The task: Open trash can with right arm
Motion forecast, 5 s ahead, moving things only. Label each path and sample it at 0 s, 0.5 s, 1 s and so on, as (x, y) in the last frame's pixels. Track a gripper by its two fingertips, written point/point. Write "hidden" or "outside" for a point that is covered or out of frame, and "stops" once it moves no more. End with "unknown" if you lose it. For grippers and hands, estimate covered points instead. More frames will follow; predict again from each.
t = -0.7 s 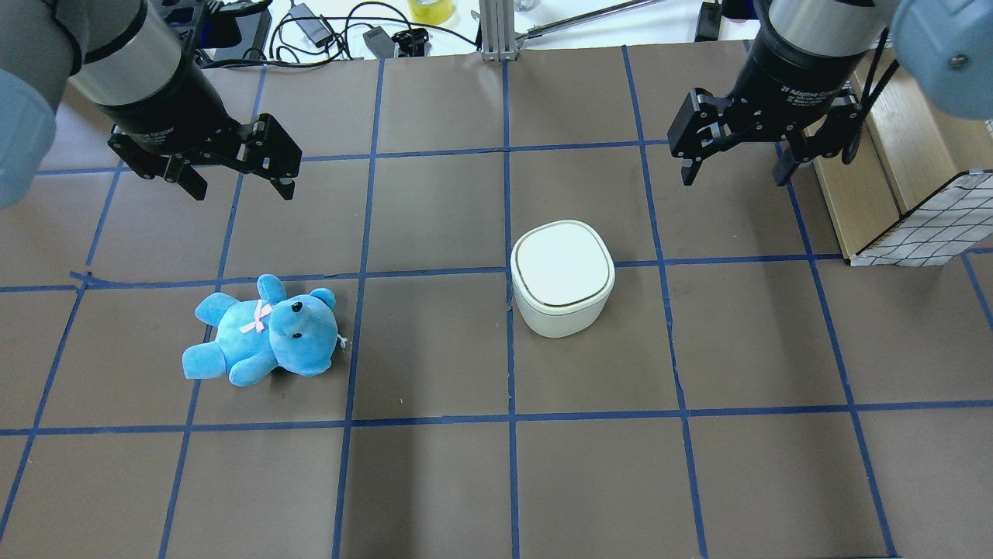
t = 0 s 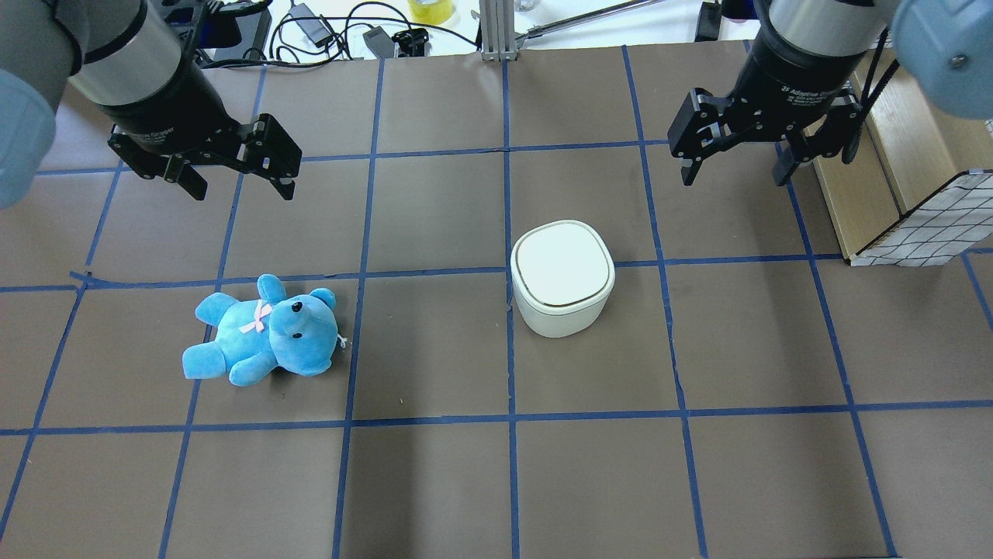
robot's right gripper: (689, 179)/(773, 180) (689, 179)/(774, 180) (688, 179)/(773, 180) (622, 199)/(654, 200) (587, 225)/(588, 225) (582, 244)/(582, 244) (578, 242)/(578, 242) (576, 244)/(576, 244) (578, 265)/(579, 265) (582, 248)/(583, 248) (589, 223)/(590, 223)

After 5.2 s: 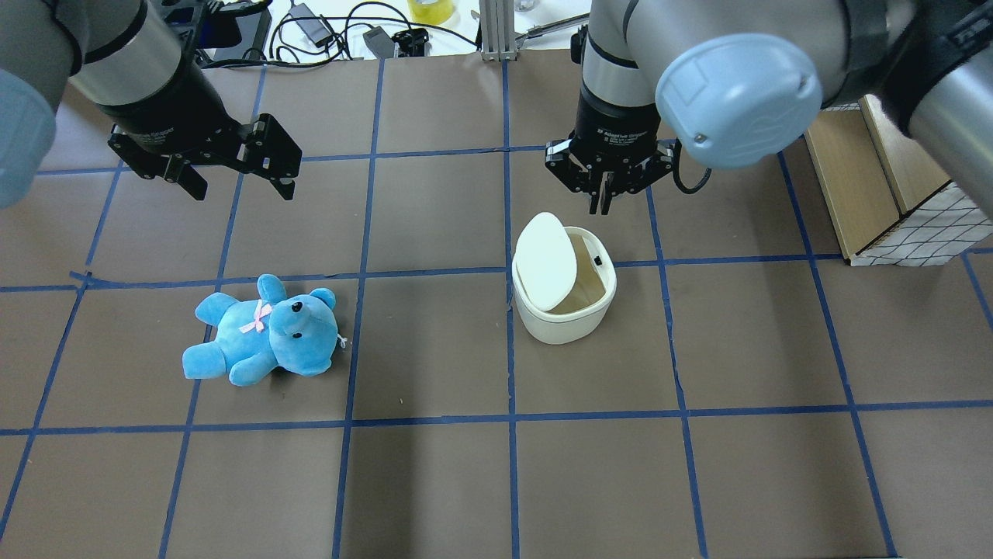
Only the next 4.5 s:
robot's right gripper: (596, 209)/(600, 209) (606, 170)/(666, 167) (669, 147)/(750, 131) (716, 141)/(795, 123) (733, 140)/(815, 133) (738, 140)/(820, 134) (737, 140)/(819, 134) (726, 140)/(812, 138) (705, 145)/(791, 142) (703, 145)/(789, 143)

